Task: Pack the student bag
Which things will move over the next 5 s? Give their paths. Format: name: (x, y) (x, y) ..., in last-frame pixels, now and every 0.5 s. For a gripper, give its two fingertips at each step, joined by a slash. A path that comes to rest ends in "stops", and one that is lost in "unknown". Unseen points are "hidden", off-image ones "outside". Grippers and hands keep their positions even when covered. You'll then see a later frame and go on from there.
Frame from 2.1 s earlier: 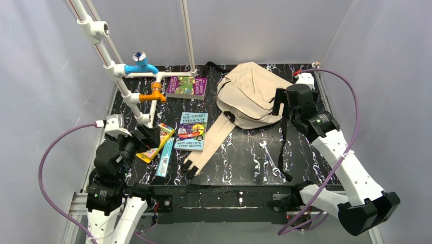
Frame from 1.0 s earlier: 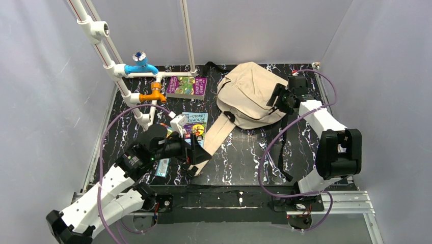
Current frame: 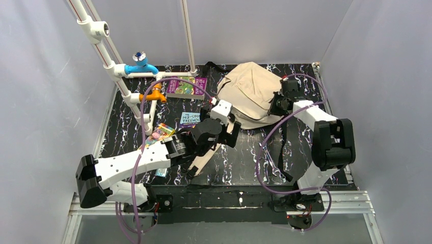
beige backpack: (251, 98) (260, 109) (266, 91) (274, 66) (269, 84) (260, 109) (262, 117) (262, 121) stops
robot's left gripper: (216, 120)/(238, 130) (231, 123)/(252, 135) (221, 123)/(243, 130) (215, 124)/(237, 130) (208, 129)/(230, 135) (228, 132)/(249, 140) (233, 128)/(253, 134) (233, 138)/(246, 140) (242, 139)/(258, 147) (251, 135)/(268, 144) (258, 141)/(269, 148)
robot's right gripper: (269, 112)/(269, 112) (278, 114)/(278, 114) (283, 68)/(283, 68) (297, 15)/(297, 15) (279, 80)/(279, 80) (277, 115)/(277, 115) (270, 143)/(270, 143) (269, 149)/(269, 149) (268, 140)/(271, 142) (283, 135)/(295, 145) (277, 141)/(284, 149)

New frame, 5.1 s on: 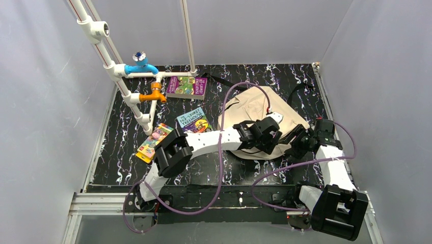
beige backpack: (261, 123) (261, 123) (260, 123) (259, 124) (257, 122) (259, 119) (261, 116) (256, 115) stops
robot's left gripper: (259, 140)/(271, 147) (264, 141)/(271, 145) (263, 144)/(269, 148) (263, 145)/(264, 146) (267, 142)/(268, 143) (248, 141)/(249, 142) (235, 137)/(236, 137) (239, 138)/(240, 138) (246, 141)/(247, 141) (247, 142)/(248, 143) (244, 144)/(245, 144)
robot's right gripper: (278, 141)/(285, 150) (275, 146)/(281, 153) (275, 147)/(281, 154) (271, 147)/(278, 157) (274, 145)/(274, 147) (280, 144)/(280, 144) (279, 129)/(285, 133) (255, 128)/(264, 135) (249, 128)/(254, 142) (248, 132)/(252, 144) (246, 133)/(246, 133)

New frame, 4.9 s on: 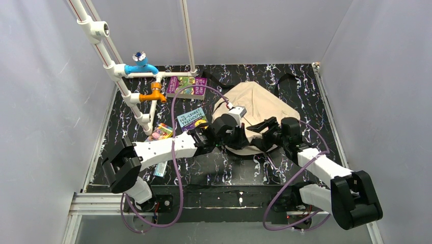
beige backpack: (254, 119) (257, 119) (260, 121) (260, 123) (259, 123) (260, 124) (260, 124) (264, 129) (266, 133) (264, 134) (264, 135)
silver wrench: (269, 158) (269, 160) (270, 162) (271, 164) (271, 164) (271, 164) (271, 164) (274, 169) (276, 172) (277, 174) (277, 176)
robot's left gripper: (248, 143)/(249, 143) (239, 142)/(241, 142) (217, 128)/(219, 128) (221, 127)/(222, 127) (223, 128)/(224, 128) (222, 128)/(224, 128) (219, 128)/(221, 127) (225, 119)/(227, 119) (220, 112)/(221, 112) (227, 109)/(228, 109) (223, 107)/(224, 107)
robot's right gripper: (247, 128)/(250, 140) (252, 129)/(252, 129) (273, 133)/(273, 133) (268, 121)/(278, 125) (249, 130)/(264, 125) (230, 130)/(238, 123) (238, 128)/(238, 128) (243, 133)/(243, 133) (244, 133)/(244, 133) stops

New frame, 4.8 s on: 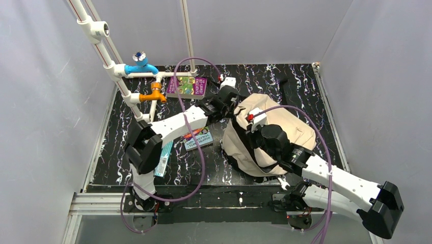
robot's left gripper: (227, 109)/(229, 109) (225, 106)/(227, 106) (210, 113)/(229, 117) (186, 145)/(203, 152) (158, 159)/(179, 157) (162, 164)/(182, 159) (164, 164)/(184, 159) (171, 161)/(185, 149) (180, 157)/(191, 143) (171, 160)/(184, 148) (175, 152)/(195, 147)
robot's right gripper: (245, 131)/(245, 131) (245, 129)/(245, 129) (251, 118)/(251, 118) (241, 119)/(253, 115) (200, 132)/(216, 126) (199, 128)/(213, 125) (204, 128)/(205, 128) (208, 127)/(208, 127) (201, 126)/(201, 126) (195, 123)/(203, 124) (203, 138)/(213, 138)

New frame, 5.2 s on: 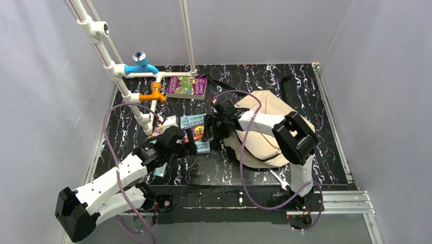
light blue Treehouse book: (195, 133) (194, 133) (192, 133) (190, 133) (190, 132) (193, 127) (195, 131) (196, 135) (190, 137) (188, 137) (189, 141)
robot's left gripper: (176, 150)/(196, 146) (177, 155)/(195, 148) (180, 166)/(192, 152) (176, 159)/(188, 145) (151, 154)/(167, 142) (142, 158)/(158, 147) (171, 157)/(184, 144) (186, 149)/(198, 136) (188, 145)/(191, 143) (178, 147)/(180, 145) (179, 151)/(181, 149)
robot's right gripper: (203, 139)/(214, 139) (205, 139)/(208, 139) (204, 138)/(204, 138) (203, 134)/(203, 134) (193, 155)/(197, 144) (195, 144)/(195, 144) (197, 143)/(197, 143) (198, 145)/(198, 145) (197, 150)/(204, 143) (235, 136)/(251, 125) (249, 141)/(258, 133)

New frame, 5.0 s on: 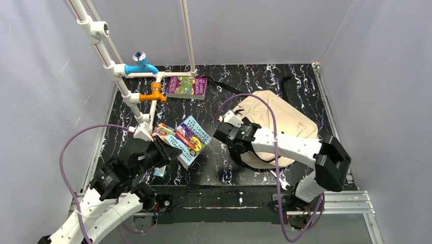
beige backpack: (269, 130) (269, 129) (259, 128) (249, 127) (244, 124) (240, 126) (237, 126) (236, 127) (235, 128) (233, 128) (233, 132)
light blue Treehouse book: (189, 141) (192, 142) (204, 139) (217, 136) (225, 131) (224, 127) (225, 127) (225, 129) (226, 131) hidden hidden
purple book: (187, 87) (187, 87) (187, 87) (187, 87) (187, 87) (187, 87) (187, 89) (186, 92) (186, 95) (179, 109) (178, 110)
white pipe frame with blue and orange taps: (132, 71) (132, 71) (132, 71) (132, 71) (132, 71) (132, 71) (129, 72) (123, 73) (117, 75) (98, 81) (97, 82)
robot's left gripper: (179, 151)/(181, 149) (182, 151)/(184, 149) (203, 142)/(205, 140) (210, 143)/(211, 141) (214, 136)/(215, 133) (219, 128)/(220, 126) (227, 125)/(229, 123) (217, 135)/(230, 122) (196, 148)/(211, 138) (172, 155)/(189, 150) (177, 151)/(195, 148)
robot's right gripper: (250, 140)/(258, 133) (252, 131)/(252, 131) (245, 116)/(245, 116) (242, 103)/(242, 103) (239, 101)/(239, 101) (231, 104)/(231, 104) (230, 104)/(230, 104) (234, 108)/(234, 108) (232, 118)/(233, 117) (211, 121)/(226, 117) (194, 101)/(209, 101)

